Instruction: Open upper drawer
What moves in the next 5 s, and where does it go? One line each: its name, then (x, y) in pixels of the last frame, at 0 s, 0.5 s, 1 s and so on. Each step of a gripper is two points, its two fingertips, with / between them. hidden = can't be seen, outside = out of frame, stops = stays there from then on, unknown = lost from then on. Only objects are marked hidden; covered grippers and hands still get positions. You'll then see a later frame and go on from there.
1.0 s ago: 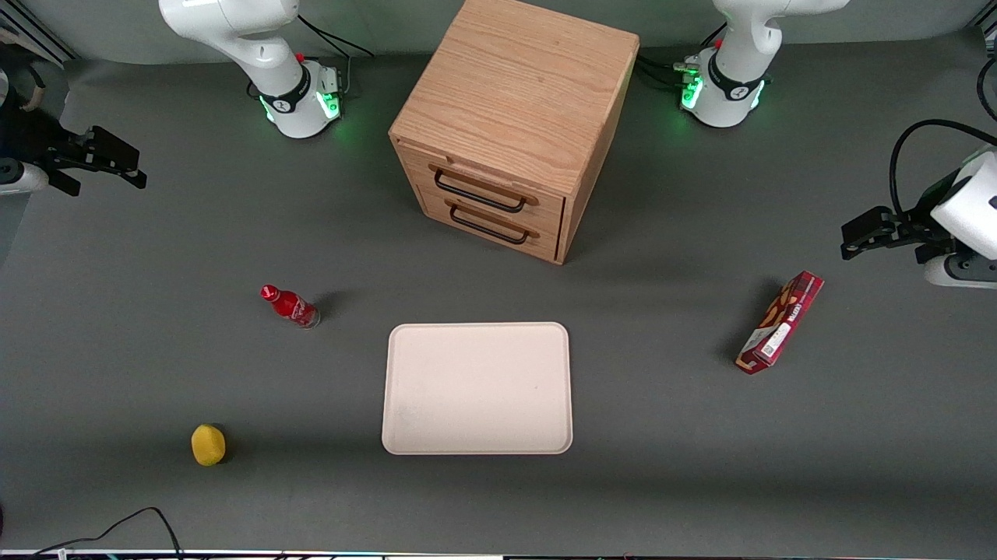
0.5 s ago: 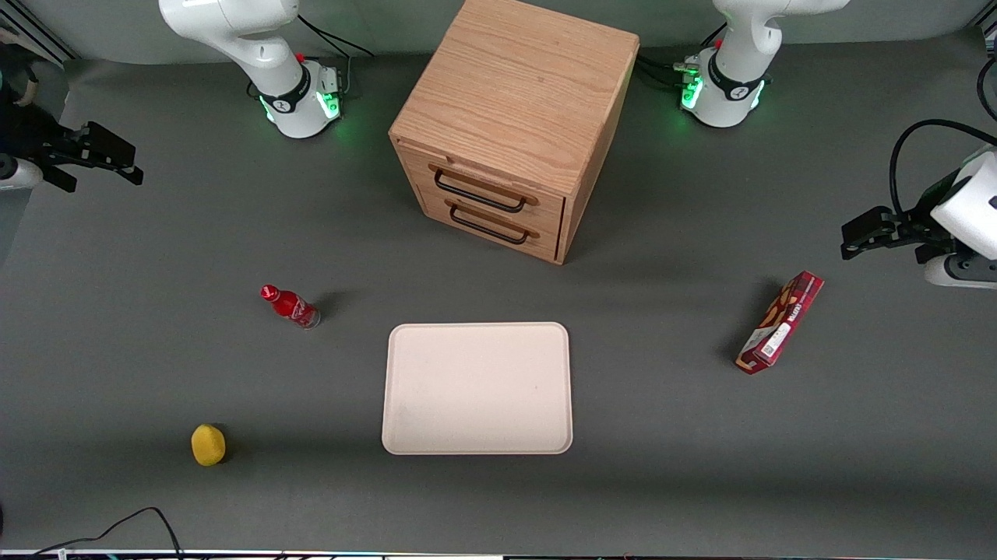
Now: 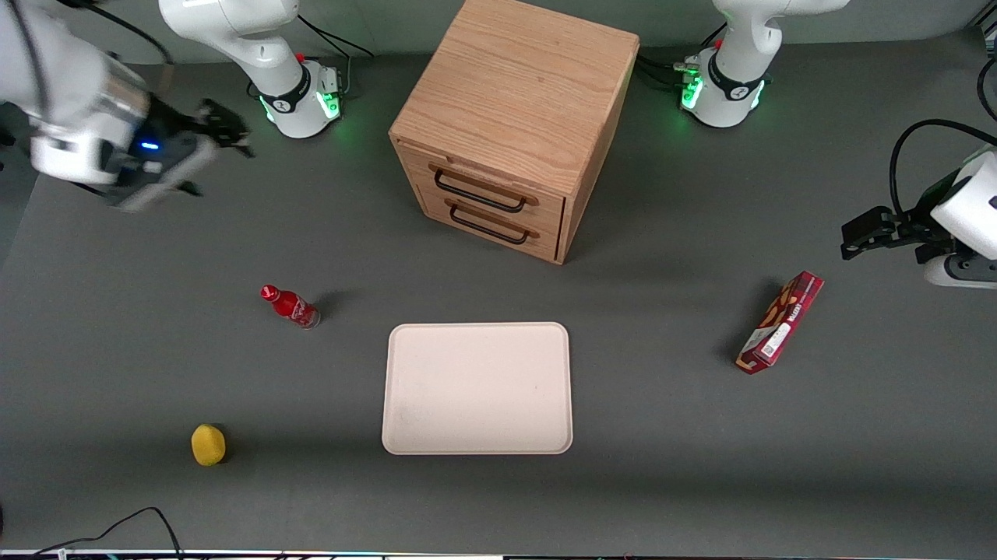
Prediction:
wooden upper drawer with black handle: (509, 126) (509, 126) (509, 126) (509, 126) (509, 127) (504, 136) (485, 179) (474, 203) (464, 226) (453, 249) (453, 249)
gripper: (200, 190)/(249, 155) (362, 222)/(388, 174) (430, 245)/(452, 200) (454, 238)/(476, 195) (461, 235)/(483, 193) (461, 248)/(483, 206) (433, 295)/(458, 255) (414, 323)/(441, 284) (397, 348)/(424, 308) (379, 368)/(406, 326) (356, 343)/(385, 292)

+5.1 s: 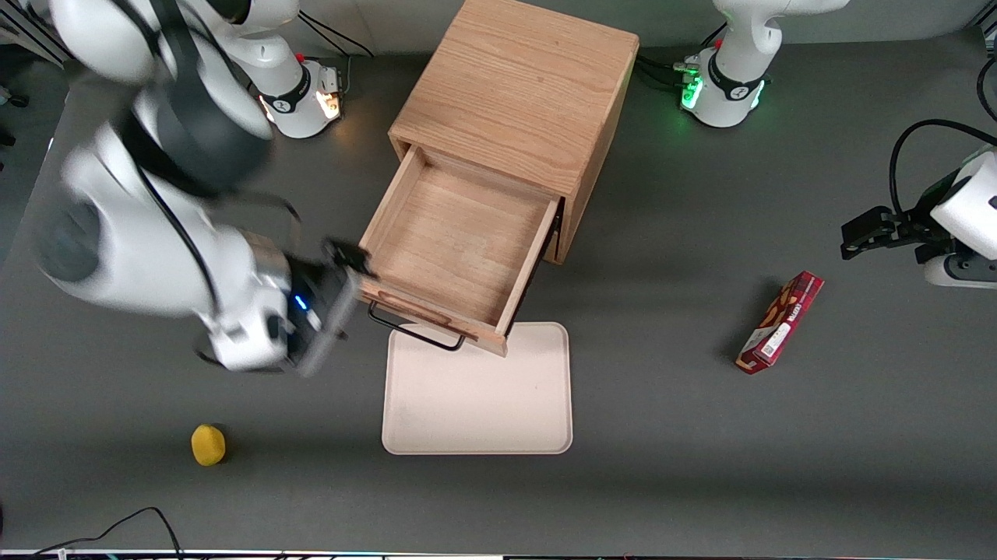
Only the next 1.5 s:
gripper: (344, 332)/(375, 279) (226, 236)/(282, 193) (96, 194)/(165, 178) (105, 211)/(161, 206)

